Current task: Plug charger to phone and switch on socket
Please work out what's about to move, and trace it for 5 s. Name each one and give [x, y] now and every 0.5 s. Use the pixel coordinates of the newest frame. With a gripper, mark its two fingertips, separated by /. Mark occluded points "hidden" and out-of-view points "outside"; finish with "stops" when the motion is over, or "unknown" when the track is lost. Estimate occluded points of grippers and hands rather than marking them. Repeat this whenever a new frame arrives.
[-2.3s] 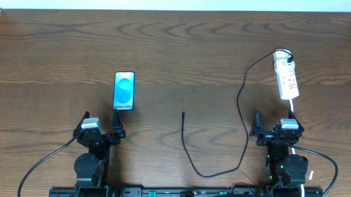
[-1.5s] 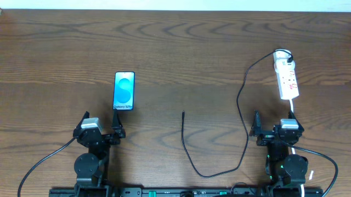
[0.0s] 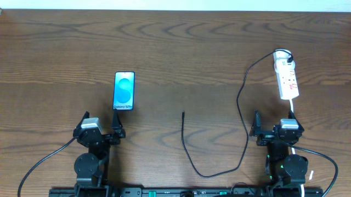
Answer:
robot's left gripper: [89, 113]/[115, 110] [89, 113]/[115, 110] [89, 113]/[115, 110] [89, 113]/[115, 110] [89, 113]/[115, 110] [85, 109]/[112, 106] [81, 87]/[110, 83] [88, 74]/[116, 71] [90, 75]/[117, 73] [93, 79]/[119, 77] [105, 88]/[129, 86]

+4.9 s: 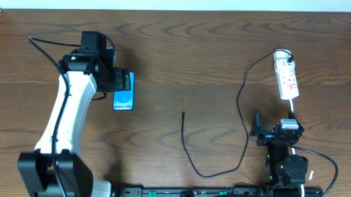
robot's left gripper: [103, 85]/[128, 84] [113, 90]/[125, 89] [106, 89]/[132, 87] [109, 89]/[135, 90] [112, 85]/[137, 85] [111, 82]/[136, 83] [112, 84]/[137, 85] [113, 86]/[137, 87] [111, 88]/[135, 89] [112, 91]/[136, 92] [113, 90]/[137, 91]

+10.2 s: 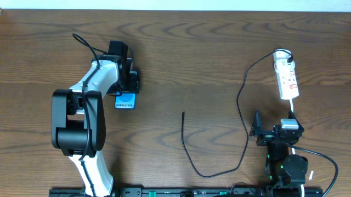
blue-screen smartphone: [126, 90] [125, 91] [125, 92] [125, 86] [150, 84] [167, 85] [170, 84] stops
robot's left gripper: [118, 90]/[136, 91] [118, 90]/[136, 91] [118, 91]/[135, 91] [114, 85]/[132, 85] [144, 87]/[158, 82] [167, 91]/[172, 71] stops

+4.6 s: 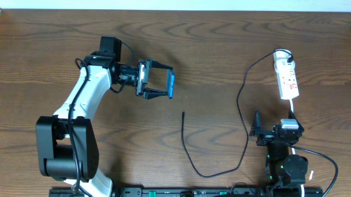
blue-screen smartphone: [171, 84] [171, 84] [171, 84] [170, 84] [167, 80] [165, 67] [163, 56] [162, 49] [161, 45] stops
robot's left gripper: [169, 91]/[172, 70] [169, 91]/[172, 70] [169, 91]/[172, 70] [169, 91]/[172, 70] [166, 90]/[170, 70] [162, 71]/[167, 54] [160, 64]/[165, 48] [158, 58]/[163, 40] [159, 52]/[162, 35] stops
robot's right gripper: [258, 111]/[288, 112] [258, 111]/[288, 112] [258, 111]/[288, 112] [258, 111]/[288, 112] [258, 111]/[288, 112] [258, 111]/[288, 112] [258, 111]/[288, 112] [258, 111]/[288, 112] [260, 108]/[291, 108] [243, 113]/[272, 105] [234, 95]/[260, 81]

